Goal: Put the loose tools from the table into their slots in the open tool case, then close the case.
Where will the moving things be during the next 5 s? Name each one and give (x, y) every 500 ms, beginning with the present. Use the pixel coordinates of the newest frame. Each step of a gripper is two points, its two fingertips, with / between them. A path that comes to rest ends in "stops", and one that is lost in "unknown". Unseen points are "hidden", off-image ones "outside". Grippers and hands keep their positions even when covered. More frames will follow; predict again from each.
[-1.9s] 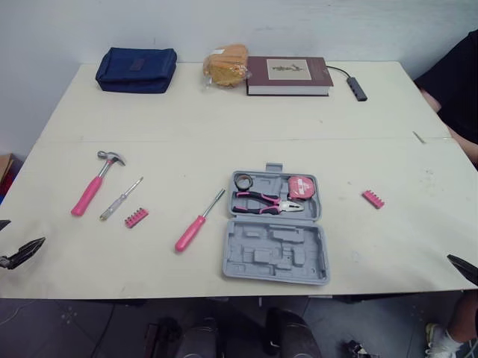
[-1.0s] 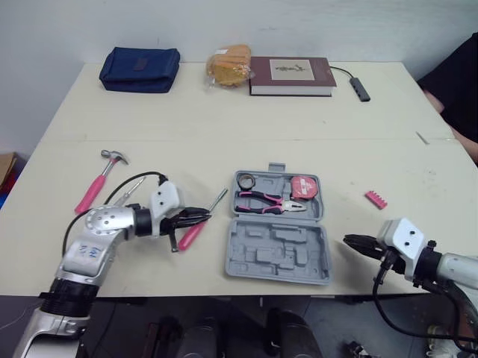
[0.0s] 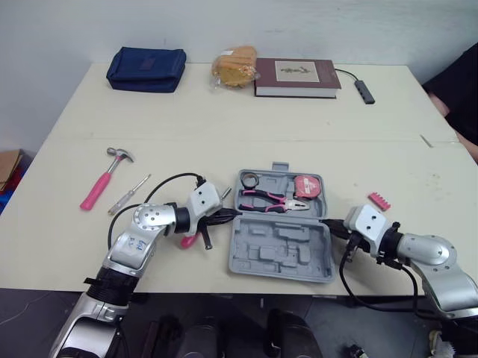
clear tester screwdriver: (128, 195) (128, 195) (126, 197) (123, 198) (122, 199) (121, 200) (167, 209) (224, 221) (270, 230) stops
left gripper: (240, 212)/(242, 214) (220, 215)/(220, 223) (128, 204)/(142, 221) (60, 197)/(87, 216) (53, 199)/(83, 215) (97, 195)/(123, 210) (153, 204)/(171, 217) (212, 216)/(221, 227) (260, 226)/(262, 234) stops
right gripper: (320, 220)/(320, 222) (336, 224)/(333, 231) (418, 235)/(398, 256) (451, 228)/(421, 258) (416, 207)/(386, 239) (351, 189)/(332, 231) (349, 193)/(332, 237) (363, 202)/(346, 246) (373, 210)/(357, 254) (370, 214)/(353, 257) (367, 217)/(348, 260)

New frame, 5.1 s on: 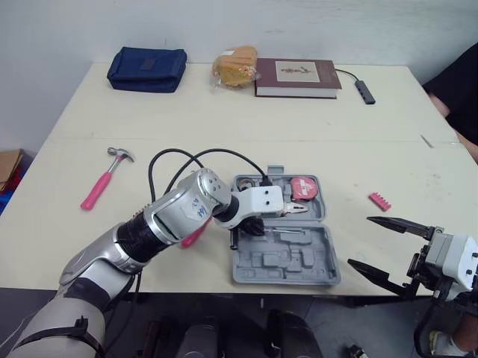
grey plastic tool case: (284, 229) (279, 225) (279, 224) (278, 224) (276, 226) (273, 227) (270, 226) (268, 226) (266, 226) (271, 226) (273, 226)
clear tester screwdriver: (269, 230) (270, 225) (270, 224) (270, 225) (266, 227) (263, 227) (260, 227) (258, 227) (256, 227) (261, 227) (264, 227)
pink-handled hammer: (105, 177) (105, 177) (105, 177) (105, 178) (105, 181) (101, 184) (97, 187) (93, 188) (89, 189) (96, 184) (125, 183)
pink bit holder: hidden hidden hidden (144, 214) (143, 216) (140, 219) (136, 221) (132, 222) (129, 223) (135, 220) (138, 217)
pink bit holder: (380, 201) (380, 201) (380, 201) (379, 202) (374, 203) (371, 202) (367, 201) (365, 199) (364, 198) (370, 201) (373, 203)
left gripper: (264, 227)/(264, 234) (259, 219)/(263, 236) (265, 219)/(268, 230) (272, 221)/(272, 224) (270, 223)/(271, 226) (175, 186)/(187, 207) (50, 211)/(70, 231) (24, 212)/(49, 226) (63, 185)/(94, 193) (82, 186)/(106, 193) (119, 184)/(127, 191)
right gripper: (367, 218)/(347, 260) (364, 217)/(345, 260) (364, 220)/(344, 263) (366, 223)/(345, 265) (369, 225)/(347, 265) (434, 235)/(401, 269) outside outside (370, 212)/(347, 253) (326, 186)/(307, 232) (330, 195)/(312, 240)

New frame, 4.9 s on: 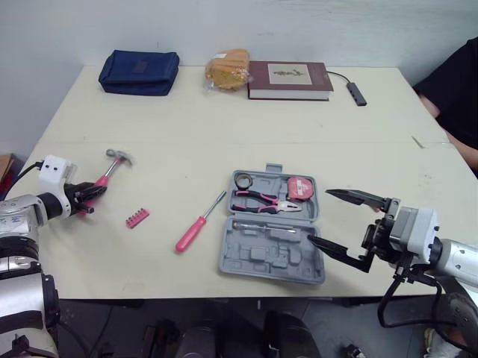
pink-handled hammer: (102, 181) (215, 189) (272, 243) (278, 241) (276, 238) (273, 240) (273, 240) (273, 241) (272, 242) (271, 242) (268, 243)
left gripper: (97, 184)/(107, 189) (207, 185)/(208, 200) (262, 233)/(262, 249) (268, 232)/(268, 245) (271, 223)/(272, 245) (275, 219)/(278, 249) (277, 231)/(278, 244) (277, 238)/(278, 241) (263, 225)/(264, 235) (231, 192)/(232, 215) (95, 183)/(117, 210)
right gripper: (326, 191)/(307, 236) (348, 210)/(332, 256) (360, 230)/(344, 274) (360, 235)/(343, 279) (361, 233)/(342, 277) (362, 229)/(343, 272) (364, 230)/(344, 273) (365, 232)/(344, 274) (379, 236)/(356, 276) (412, 240)/(385, 279) (468, 254)/(430, 281)

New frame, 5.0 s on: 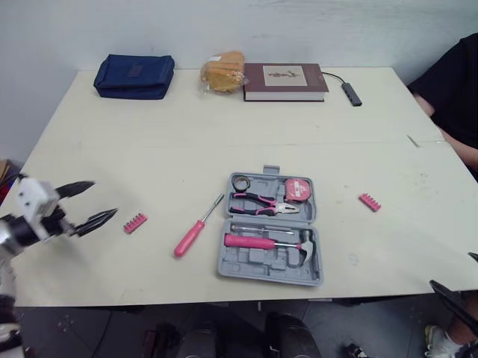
pink bit holder: (135, 223) (135, 222) (132, 223) (131, 223) (132, 222) (134, 221) (141, 219) (186, 223) (224, 246) (234, 248) (237, 248)
left gripper: (95, 183)/(117, 210) (0, 232)/(35, 248) (70, 195)/(97, 219) (125, 207)/(142, 238) (121, 210)/(140, 235) (124, 212)/(139, 230) (137, 214)/(145, 226) (183, 217)/(186, 230) (220, 237)/(222, 252) (230, 240)/(232, 254) (232, 239)/(234, 254)
right gripper: (468, 254)/(430, 281) outside (426, 238)/(394, 266) (379, 219)/(354, 259) (350, 212)/(329, 255) (333, 206)/(314, 250) (334, 204)/(314, 248) (341, 215)/(323, 258) (348, 226)/(331, 269) (353, 224)/(334, 267) (356, 222)/(334, 264)

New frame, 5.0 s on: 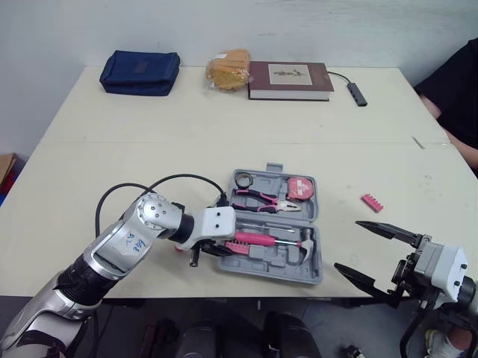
grey plastic tool case: (272, 225) (274, 224) (271, 224) (273, 225) (272, 225) (271, 225) (267, 225) (284, 227) stops
clear tester screwdriver: (262, 227) (264, 225) (262, 225) (264, 225) (262, 226) (261, 227) (258, 226) (274, 227) stops
pink-handled hammer: (269, 241) (270, 239) (268, 239) (270, 239) (269, 240) (268, 241) (265, 240) (281, 241) stops
pink bit holder: (237, 248) (238, 245) (237, 245) (238, 245) (238, 246) (237, 248) (234, 248) (249, 246) stops
pink bit holder: (372, 203) (373, 203) (370, 201) (372, 203) (370, 202) (370, 202) (366, 200) (389, 210) stops
left gripper: (232, 239)/(234, 254) (238, 231)/(240, 260) (243, 220)/(245, 234) (237, 242)/(238, 245) (230, 216)/(230, 219) (85, 199)/(111, 220) (85, 197)/(114, 216) (151, 166)/(173, 195) (207, 162)/(220, 198) (217, 167)/(228, 203) (219, 172)/(229, 209)
right gripper: (356, 222)/(334, 264) (358, 213)/(334, 254) (354, 219)/(332, 260) (355, 226)/(334, 267) (382, 224)/(356, 261) outside outside (477, 226)/(450, 236) (434, 213)/(406, 225) (412, 209)/(385, 221) (401, 209)/(381, 219)

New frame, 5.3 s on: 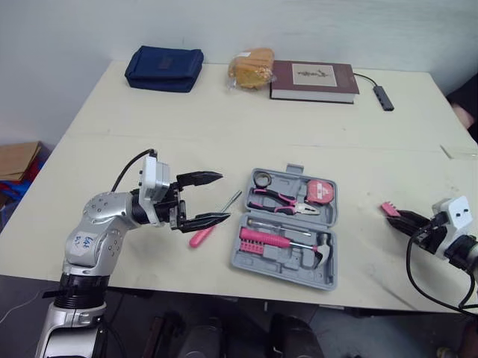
pink bit holder: (392, 211) (319, 232) (296, 258) (289, 255) stops
left gripper: (223, 175)/(231, 214) (235, 210)/(227, 257) (241, 213)/(235, 258) (241, 213)/(236, 259) (239, 214)/(237, 258) (239, 212)/(235, 256) (235, 209)/(233, 252) (230, 207)/(230, 248) (207, 204)/(211, 243) (150, 199)/(162, 231) (59, 216)/(84, 239)
right gripper: (397, 210)/(386, 218) (326, 226)/(318, 240) (300, 252)/(297, 266) (294, 250)/(291, 263) (291, 242)/(287, 271) (297, 247)/(295, 260) (299, 250)/(299, 253) (295, 247)/(295, 251) (310, 243)/(309, 248) (356, 237)/(353, 245) (477, 245)/(463, 268)

